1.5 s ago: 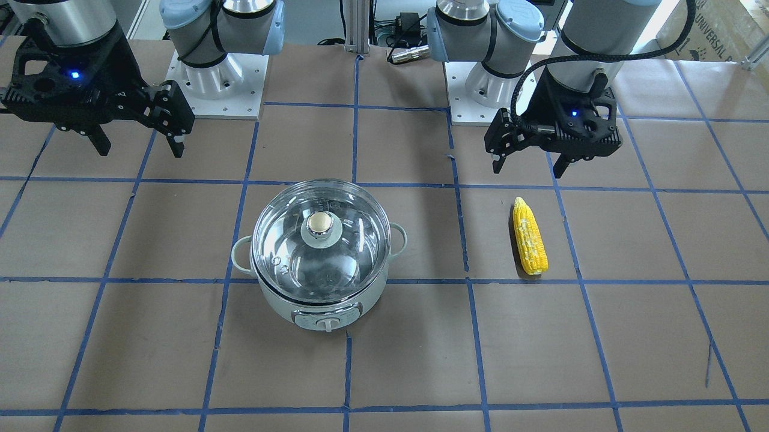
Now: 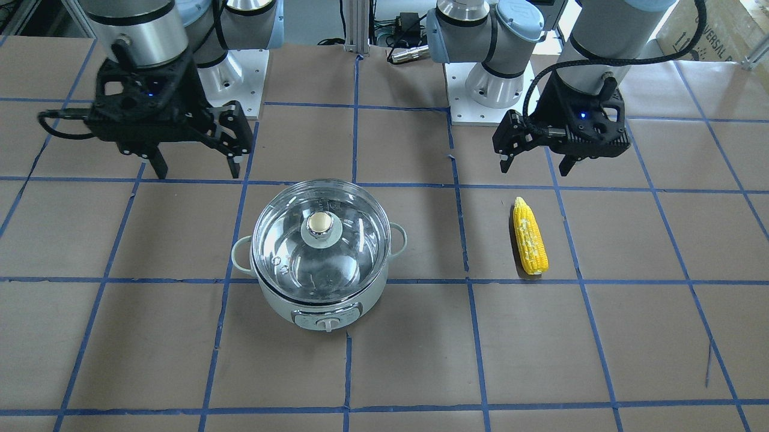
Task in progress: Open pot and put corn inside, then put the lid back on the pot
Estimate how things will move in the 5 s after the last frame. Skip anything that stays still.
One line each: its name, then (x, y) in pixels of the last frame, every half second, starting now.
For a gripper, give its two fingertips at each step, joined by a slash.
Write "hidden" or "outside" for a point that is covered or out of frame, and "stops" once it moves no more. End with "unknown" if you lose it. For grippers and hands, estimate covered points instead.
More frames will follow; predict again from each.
robot's left gripper: (559, 174)/(505, 171) (574, 195)/(525, 195) (553, 248)/(509, 248) (554, 247)/(514, 248) (552, 247)/(513, 249) (549, 248)/(511, 250) (546, 248)/(510, 250) (548, 254)/(530, 255) (552, 255)/(541, 256) (557, 254)/(545, 255) (547, 258)/(535, 259)
robot's right gripper: (234, 176)/(167, 176) (303, 192)/(241, 197) (344, 202)/(290, 212) (346, 218)/(294, 227) (342, 226)/(291, 234) (341, 228)/(294, 236) (339, 227)/(296, 235) (336, 228)/(299, 235) stops

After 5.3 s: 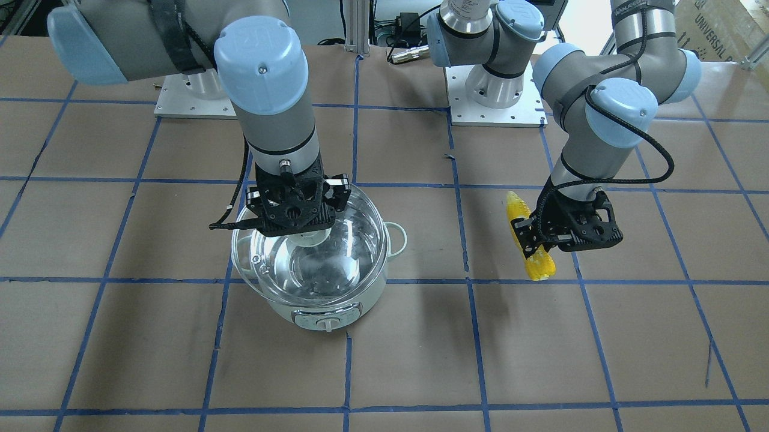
glass pot lid: (309, 240) (260, 216) (212, 191) (181, 178) (165, 175) (149, 172) (145, 171) (144, 170) (151, 169) (202, 177) (253, 185)
yellow corn cob: (530, 236) (483, 227) (436, 218) (396, 222) (361, 237) (326, 253) (321, 257) stops
robot's left gripper: (539, 255)/(528, 256) (533, 255)/(522, 256) (464, 239)/(452, 240) (392, 244)/(379, 244) (340, 268)/(327, 268) (327, 269)/(314, 270) (337, 266)/(308, 269) (351, 264)/(299, 269) (387, 271)/(333, 270) (461, 245)/(406, 242) (507, 228)/(455, 223)
robot's right gripper: (323, 223)/(292, 228) (259, 219)/(223, 222) (207, 175)/(169, 175) (209, 147)/(172, 147) (204, 146)/(167, 146) (165, 151)/(127, 150) (157, 149)/(120, 148) (157, 148)/(119, 148) (163, 148)/(126, 147) (217, 157)/(182, 155) (275, 165)/(242, 163)

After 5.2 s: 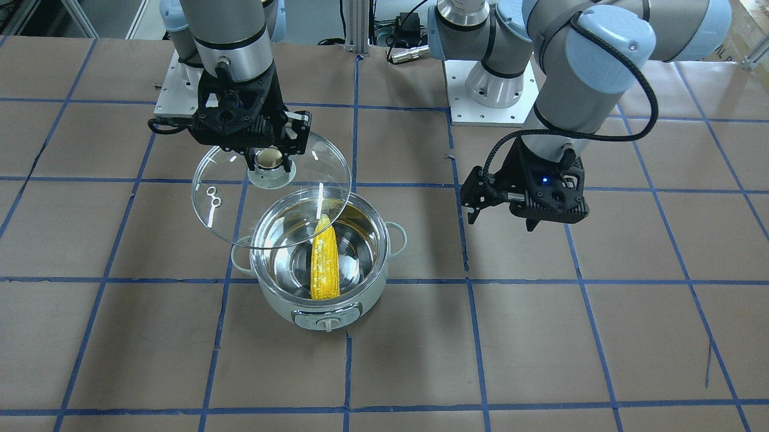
glass pot lid: (272, 188) (299, 220) (324, 248) (323, 248) (322, 248) (321, 248) (321, 247) stops
robot's left gripper: (523, 227)/(470, 221) (546, 220)/(491, 213) (548, 197)/(492, 189) (568, 187)/(512, 180) (576, 183)/(520, 176) (582, 175)/(526, 170) stops
robot's right gripper: (287, 170)/(255, 168) (322, 212)/(293, 212) (338, 238)/(310, 238) (338, 238)/(310, 239) (336, 235)/(308, 236) (333, 230)/(305, 230) (333, 228)/(305, 228) (336, 233)/(308, 233) stops

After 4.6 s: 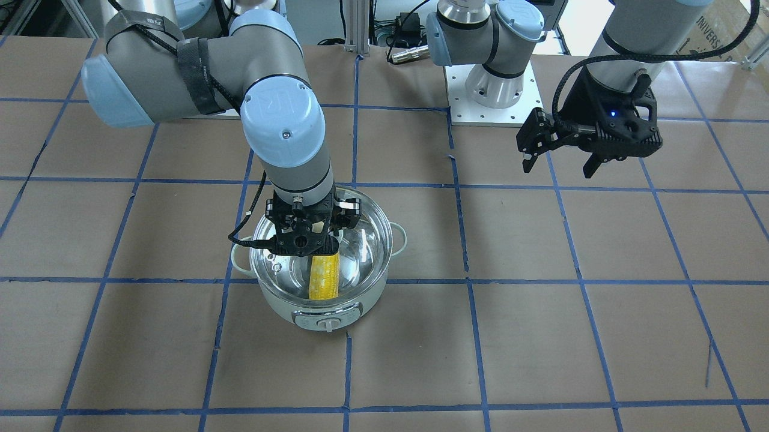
robot's right gripper: (336, 233)/(308, 233) (335, 234)/(308, 233) (335, 232)/(307, 232) (334, 230)/(306, 229) (333, 228)/(306, 227) (334, 228)/(305, 228) (342, 231)/(298, 230) (303, 248)/(249, 250) (216, 222)/(147, 223) (185, 158)/(119, 155) (195, 133)/(133, 131)

